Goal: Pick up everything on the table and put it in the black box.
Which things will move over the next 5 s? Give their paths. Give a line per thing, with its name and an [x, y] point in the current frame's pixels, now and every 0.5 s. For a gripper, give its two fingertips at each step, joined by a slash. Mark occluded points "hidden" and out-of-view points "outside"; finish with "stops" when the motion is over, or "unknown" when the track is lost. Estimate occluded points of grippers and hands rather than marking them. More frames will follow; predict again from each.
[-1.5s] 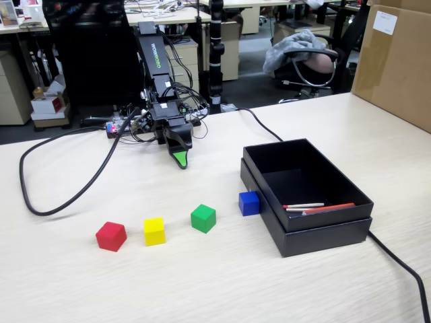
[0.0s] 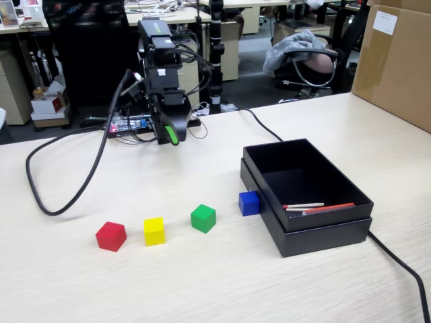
red cube: [111, 236] [111, 236] [111, 236] [112, 236] [129, 220] [210, 143] [267, 157] [279, 176] [279, 181] stops
black robot gripper: [176, 145]/[183, 141] [156, 174]/[153, 179] [136, 202]/[123, 216] [120, 227]/[101, 247] [132, 217]/[128, 232] [207, 139]/[218, 152] [262, 153]/[276, 164] [271, 169]/[295, 172] [257, 142]/[280, 135] [192, 149]/[199, 159] [159, 197]/[160, 215]

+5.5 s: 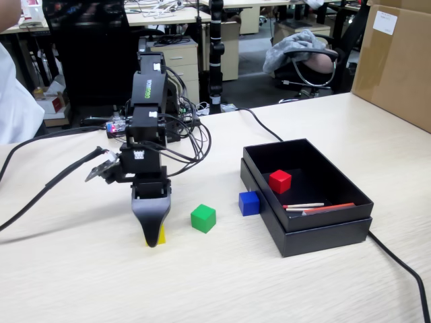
yellow cube: [154, 231] [158, 215] [257, 123] [282, 158] [290, 159] [302, 180] stops
green cube: [203, 219] [203, 219] [203, 219] [203, 219] [203, 219] [203, 219] [203, 219] [202, 218] [201, 217] [213, 209] [243, 192]
black robot gripper: [154, 228]/[152, 247] [158, 213]/[158, 229] [252, 121]/[270, 131] [276, 154]/[293, 164] [283, 155]/[300, 165] [282, 172]/[312, 176] [255, 132]/[277, 120] [233, 163]/[249, 162] [211, 195]/[222, 204] [210, 206]/[218, 222] [239, 188]/[250, 202]

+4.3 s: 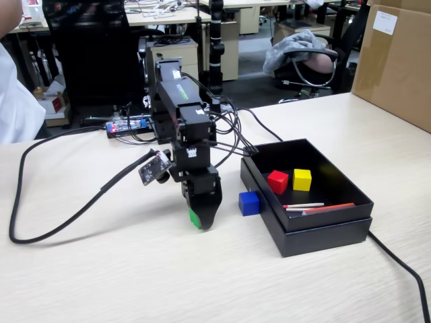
green cube: [201, 216] [231, 199] [262, 182] [292, 166] [289, 168] [286, 170] stops
blue cube: [249, 203] [249, 203] [249, 203] [249, 203] [249, 203] [249, 203] [249, 203] [248, 202] [253, 194] [269, 177] [285, 161]
black robot gripper: [198, 213]/[205, 229] [227, 196]/[237, 210] [257, 178]/[270, 190] [286, 160]/[302, 170] [264, 169]/[281, 180] [242, 178]/[259, 190] [232, 190]/[248, 205] [237, 200]/[248, 217] [245, 195]/[252, 207] [261, 179]/[271, 190] [277, 164]/[289, 172]

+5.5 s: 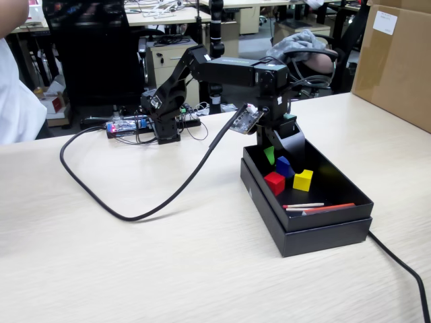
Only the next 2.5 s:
black robot gripper: [272, 166]/[299, 174] [222, 157]/[234, 155] [181, 152]/[181, 141] [180, 158]/[181, 145] [178, 164]/[181, 148] [177, 169]/[181, 151]

